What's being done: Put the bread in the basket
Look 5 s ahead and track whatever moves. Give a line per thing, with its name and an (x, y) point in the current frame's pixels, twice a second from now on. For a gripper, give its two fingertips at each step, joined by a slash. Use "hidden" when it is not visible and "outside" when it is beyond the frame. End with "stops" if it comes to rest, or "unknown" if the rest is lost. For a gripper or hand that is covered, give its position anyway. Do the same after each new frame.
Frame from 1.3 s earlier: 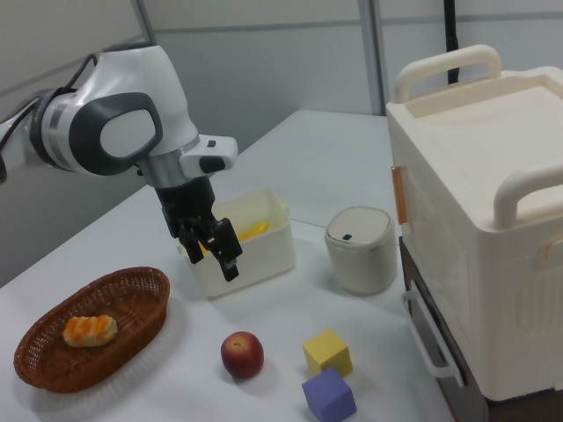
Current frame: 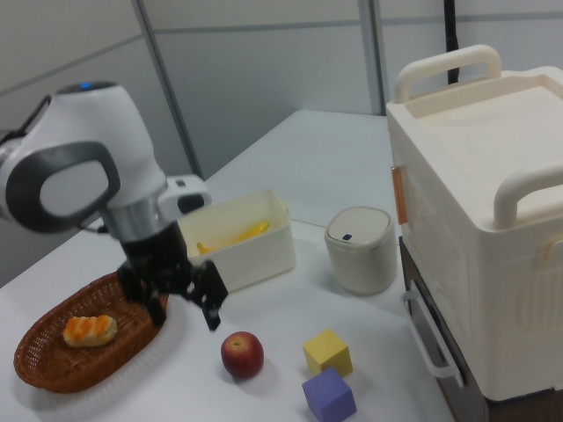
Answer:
gripper: (215, 326)/(165, 322) (237, 383)/(178, 386) outside outside outside outside outside outside (210, 341)/(187, 347) (137, 313)/(115, 318) (95, 293)/(70, 299)

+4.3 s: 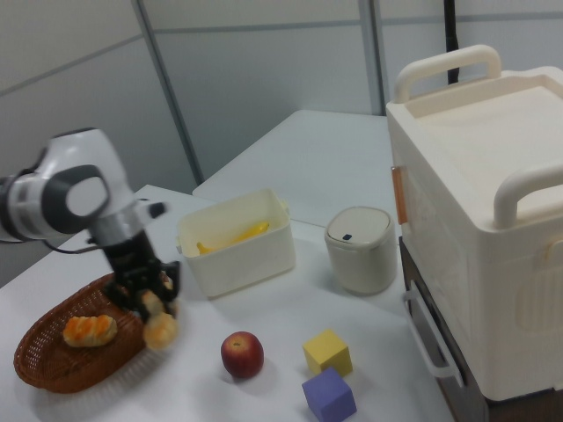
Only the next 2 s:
long bread loaf: (159, 316) (148, 318) (138, 319) (129, 320) (129, 320)
gripper: (170, 317)/(149, 323) (102, 299)/(81, 305) (102, 282)/(64, 290) (140, 258)/(104, 261) (228, 268)/(195, 259)

